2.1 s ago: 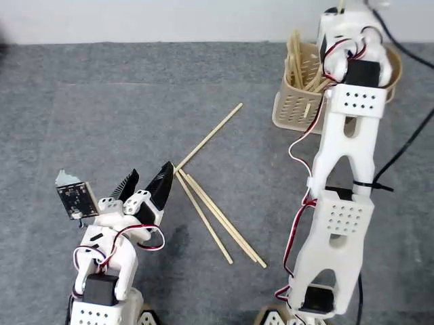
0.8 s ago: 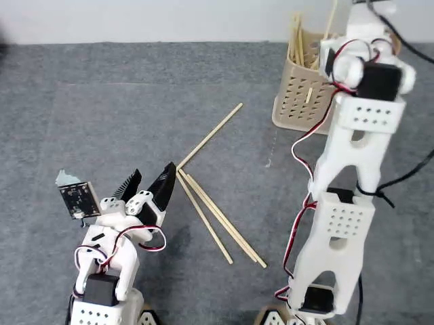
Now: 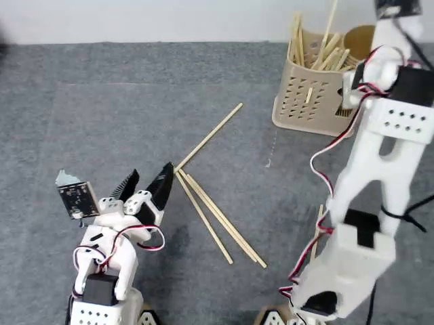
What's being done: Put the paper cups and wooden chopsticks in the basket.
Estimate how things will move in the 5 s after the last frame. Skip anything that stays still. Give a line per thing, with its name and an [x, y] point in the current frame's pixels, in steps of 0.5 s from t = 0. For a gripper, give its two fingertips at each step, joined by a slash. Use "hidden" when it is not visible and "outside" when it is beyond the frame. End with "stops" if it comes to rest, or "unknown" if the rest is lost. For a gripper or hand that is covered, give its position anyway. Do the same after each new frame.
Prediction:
wooden chopstick: [312, 260] [312, 260] [312, 260] [311, 260] [308, 258] [316, 210] [327, 116] [329, 41] hidden hidden [321, 69]
left gripper: [135, 169]/[170, 162] [127, 168]/[162, 159] [128, 168]/[163, 159] [128, 168]/[163, 159] [128, 168]/[163, 159] [129, 168]/[164, 159] [130, 168]/[165, 160] [130, 168]/[165, 160] [130, 168]/[166, 160] [131, 169]/[165, 162] [136, 173]/[161, 171]
right gripper: [349, 105]/[369, 109] [317, 163]/[336, 165] [302, 198]/[320, 199] [307, 215]/[323, 217] [310, 220]/[319, 221] [320, 172]/[327, 173] [334, 78]/[341, 79] [339, 4]/[347, 6] [324, 6]/[335, 8] [326, 21]/[349, 25] [306, 124]/[326, 130]

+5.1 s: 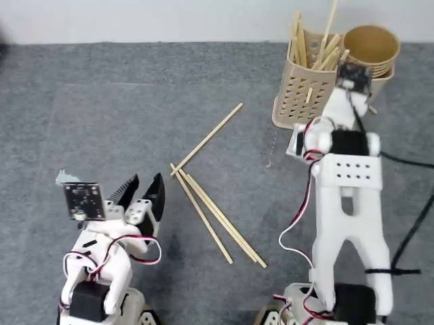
wooden chopstick: [218, 215] [218, 215] [218, 215] [219, 214] [224, 210] [229, 205] [264, 124] [298, 44] hidden hidden hidden
wooden chopstick: [227, 221] [227, 221] [227, 221] [227, 220] [231, 215] [235, 210] [269, 128] [302, 47] hidden hidden hidden
left gripper: [137, 174]/[160, 173] [141, 175]/[156, 175] [126, 179]/[139, 177] [111, 179]/[125, 175] stops
right gripper: [302, 145]/[321, 152] [277, 178]/[294, 183] [226, 193]/[242, 187] [196, 195]/[209, 186] [202, 187]/[212, 180] [208, 178]/[215, 173] [243, 88]/[252, 86] [285, 0]/[295, 0] [316, 0]/[327, 0] [319, 0]/[335, 1] [305, 31]/[325, 31]

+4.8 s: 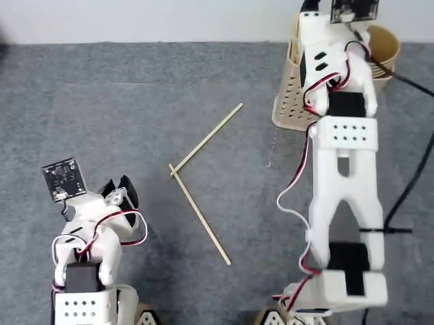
wooden chopstick: [207, 139] [207, 139] [207, 139] [206, 139] [207, 142] [217, 159] [228, 178] [223, 202] [220, 209] hidden hidden
right gripper: [313, 0]/[333, 0] [293, 78]/[313, 77] [234, 120]/[252, 120] [210, 134]/[223, 136] [210, 134]/[217, 137] [215, 149]/[221, 149] [220, 167]/[227, 164] [215, 195]/[224, 190] [193, 204]/[207, 195] [183, 205]/[197, 195] [184, 209]/[198, 199]

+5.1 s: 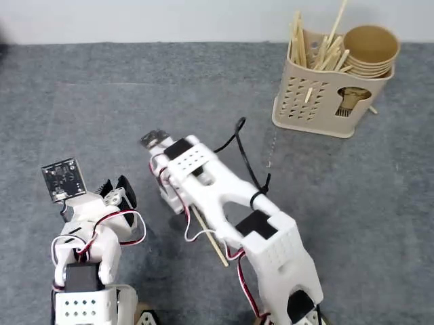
wooden chopstick: hidden [222, 214] [220, 215] [220, 215] [220, 215] [220, 215] [220, 215] hidden hidden [222, 205] [250, 130]
wooden chopstick: [198, 215] [219, 209] [232, 186] [241, 145] hidden hidden [301, 58] stops
right gripper: [184, 210]/[198, 200] [206, 193]/[213, 189] [218, 167]/[225, 163] [249, 110]/[259, 107] [285, 55]/[300, 54] [307, 21]/[327, 20] [246, 118]/[264, 111] [204, 183]/[219, 173] [192, 202]/[202, 192] [204, 185]/[210, 180] [255, 89]/[262, 86]

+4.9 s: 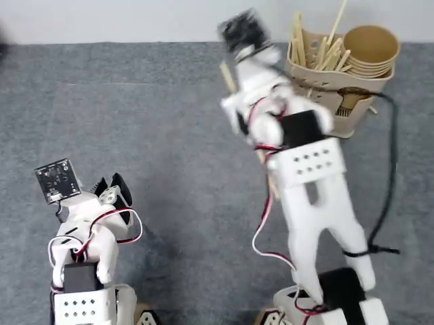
wooden chopstick: [250, 130] hidden hidden hidden hidden [319, 66] stops
left gripper: [103, 177]/[116, 173] [103, 177]/[116, 173] [103, 177]/[116, 173] [109, 178]/[122, 175] [118, 181]/[131, 179] [125, 185]/[138, 184] [129, 191]/[141, 190] [131, 193]/[142, 192] [130, 194]/[138, 193] [128, 197]/[132, 197] [129, 208]/[133, 208]
right gripper: [240, 111]/[247, 107] [313, 0]/[321, 0] [313, 2]/[327, 2] [314, 43]/[331, 43] [315, 109]/[334, 110] [309, 163]/[328, 164] [295, 193]/[310, 194] [292, 203]/[301, 205] [298, 210]/[304, 211] [298, 212]/[304, 214] [297, 225]/[304, 226]

